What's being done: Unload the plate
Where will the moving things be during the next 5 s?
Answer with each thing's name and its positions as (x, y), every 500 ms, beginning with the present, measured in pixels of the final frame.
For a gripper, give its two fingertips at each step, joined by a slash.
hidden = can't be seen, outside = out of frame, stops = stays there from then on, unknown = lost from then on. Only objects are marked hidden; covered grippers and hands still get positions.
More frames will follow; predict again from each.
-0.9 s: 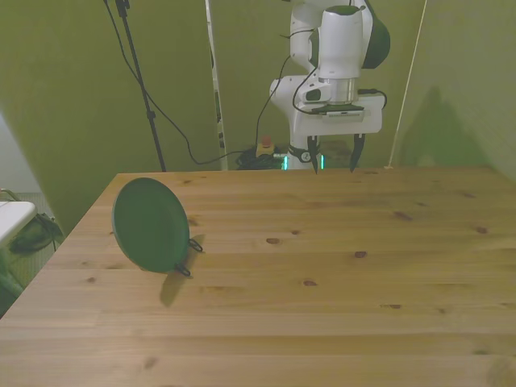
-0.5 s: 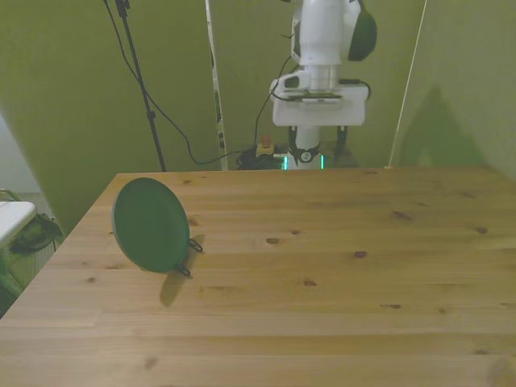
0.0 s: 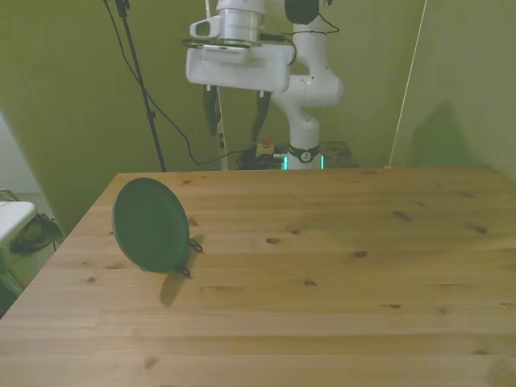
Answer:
green plate: (151, 225) (151, 225) (151, 225) (151, 225) (151, 225) (151, 225) (152, 225) (155, 228) (160, 219) (215, 204) (314, 230)
black wire plate stand: (164, 241) (164, 241) (164, 241) (164, 241) (164, 241) (164, 241) (165, 242) (168, 248) stops
gripper: (210, 135)/(246, 141) (169, 139)/(208, 151) (116, 147)/(148, 168) (116, 169)/(149, 190) (117, 182)/(150, 203) (116, 188)/(143, 204) (120, 193)/(135, 202) (127, 195)/(131, 198) (131, 187)/(131, 187) (162, 160)/(162, 160) (285, 196)/(285, 196)

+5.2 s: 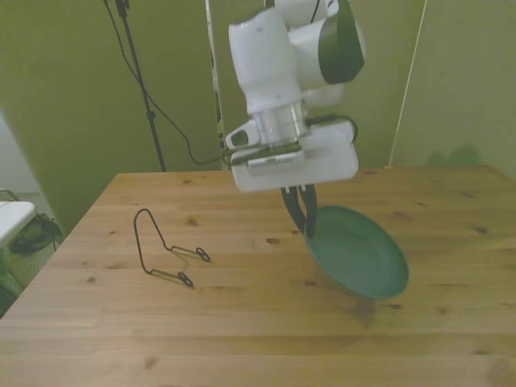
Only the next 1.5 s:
green plate: (356, 252) (343, 273) (334, 274) (331, 273)
gripper: (309, 230)/(309, 230) (297, 258)/(297, 258) (288, 261)/(288, 261) (281, 253)/(287, 253)

